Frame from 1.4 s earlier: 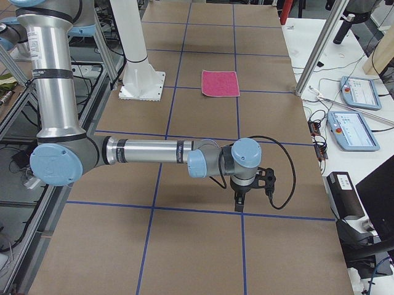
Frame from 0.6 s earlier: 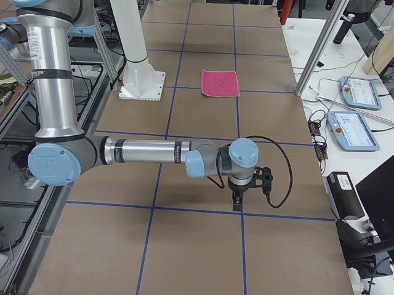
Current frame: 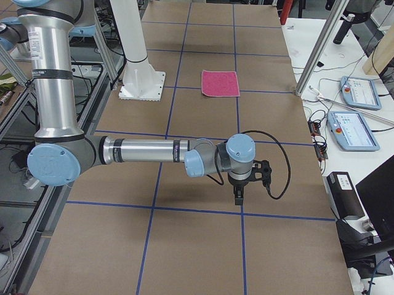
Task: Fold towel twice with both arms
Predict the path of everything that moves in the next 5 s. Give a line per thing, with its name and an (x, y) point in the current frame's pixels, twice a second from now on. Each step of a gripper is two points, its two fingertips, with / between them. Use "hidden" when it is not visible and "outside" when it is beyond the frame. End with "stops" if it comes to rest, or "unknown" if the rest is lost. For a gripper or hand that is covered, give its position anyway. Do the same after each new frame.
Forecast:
robot's left gripper: outside outside outside/(220, 2) (220, 19)/(222, 21) (212, 43)/(217, 45) (205, 54)/(213, 56) (202, 57)/(210, 60) (202, 59)/(210, 62) stops
robot's right gripper: (237, 179)/(238, 200) (232, 172)/(235, 192) (231, 145)/(232, 164) (231, 116)/(229, 132) (224, 95)/(219, 108) (214, 86)/(206, 98) (210, 87)/(201, 97) (211, 87)/(203, 96) (208, 91)/(202, 97) stops

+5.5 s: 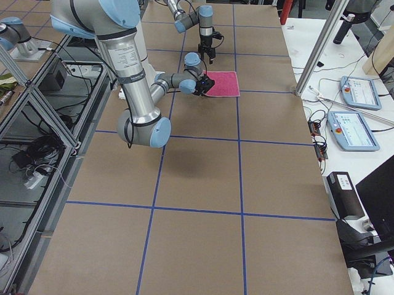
robot's left gripper: (202, 60)/(210, 64) (202, 61)/(210, 64) (198, 65)/(206, 69) (199, 68)/(205, 71) (200, 69)/(205, 71) (201, 69)/(205, 71) (201, 70)/(205, 72) (202, 71)/(204, 72) (203, 71)/(203, 71) (201, 71)/(201, 71) (200, 70)/(200, 70)

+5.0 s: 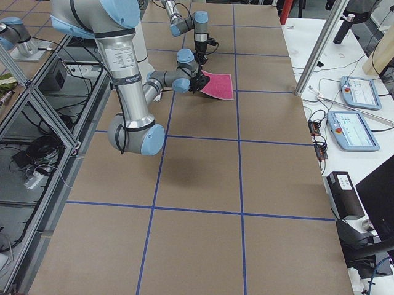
robot's left gripper: (200, 70)/(200, 70) (199, 70)/(199, 70) (197, 71)/(197, 71) (197, 71)/(197, 71) (202, 69)/(202, 69) (210, 71)/(210, 71) (214, 73)/(214, 73) (218, 73)/(218, 73) (220, 73)/(220, 73) (223, 75)/(223, 75) (225, 72)/(229, 73)
robot's right gripper: (199, 90)/(199, 90) (196, 90)/(196, 90) (191, 91)/(191, 91) (190, 91)/(190, 91) (199, 92)/(199, 92) (208, 93)/(208, 93) (212, 94)/(212, 94) (215, 95)/(215, 95) (217, 95)/(217, 95) (220, 96)/(220, 96) (228, 93)/(223, 97)

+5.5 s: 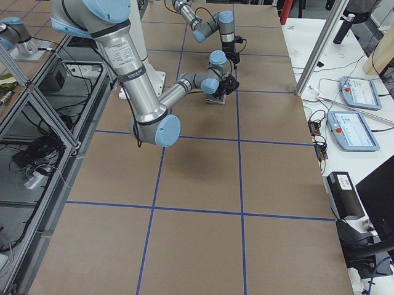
pink and grey towel: (216, 91) (216, 91) (216, 91) (216, 91) (216, 91) (216, 91) (220, 90) (225, 88) (230, 87) (235, 86) (238, 85)
robot's left gripper: (225, 67)/(234, 69) (218, 70)/(228, 73) (216, 70)/(226, 72) (209, 74)/(218, 77) (207, 76)/(215, 79) (210, 78)/(214, 79) (216, 76)/(216, 76) (228, 74)/(228, 74) (240, 79)/(241, 79) (248, 77)/(248, 77) (248, 75)/(253, 77)
robot's right gripper: (231, 90)/(220, 98) (230, 88)/(219, 97) (222, 87)/(212, 96) (222, 86)/(211, 95) (223, 86)/(212, 95) stops

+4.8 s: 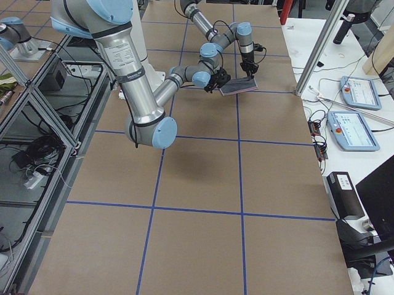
robot's left gripper: (249, 77)/(252, 78) (241, 68)/(251, 71) (224, 74)/(235, 77) (215, 80)/(225, 82) (213, 82)/(222, 84) (214, 82)/(222, 85) (217, 84)/(220, 84) (219, 82)/(219, 82) (208, 79)/(208, 79) (197, 76)/(197, 76) (196, 73)/(197, 73)
robot's right gripper: (223, 83)/(212, 92) (224, 83)/(213, 92) (224, 82)/(213, 91) (228, 86)/(216, 95) (230, 90)/(220, 99) stops

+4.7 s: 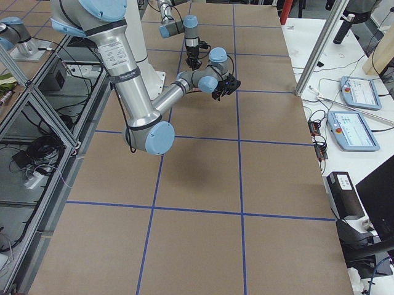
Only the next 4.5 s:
robot's left gripper: (195, 75)/(195, 75) (201, 73)/(201, 73) (213, 74)/(213, 74) (226, 72)/(226, 72) (234, 76)/(234, 76) (239, 74)/(239, 74) (242, 76)/(247, 77) (245, 67)/(257, 68) (235, 58)/(246, 59) (231, 54)/(241, 54)
robot's right gripper: (230, 90)/(219, 100) (230, 91)/(219, 100) (230, 92)/(219, 101) (229, 92)/(218, 101) (229, 91)/(218, 101) (228, 92)/(217, 101) (227, 92)/(216, 101) (226, 91)/(215, 100) (227, 81)/(218, 90) (232, 74)/(222, 84)

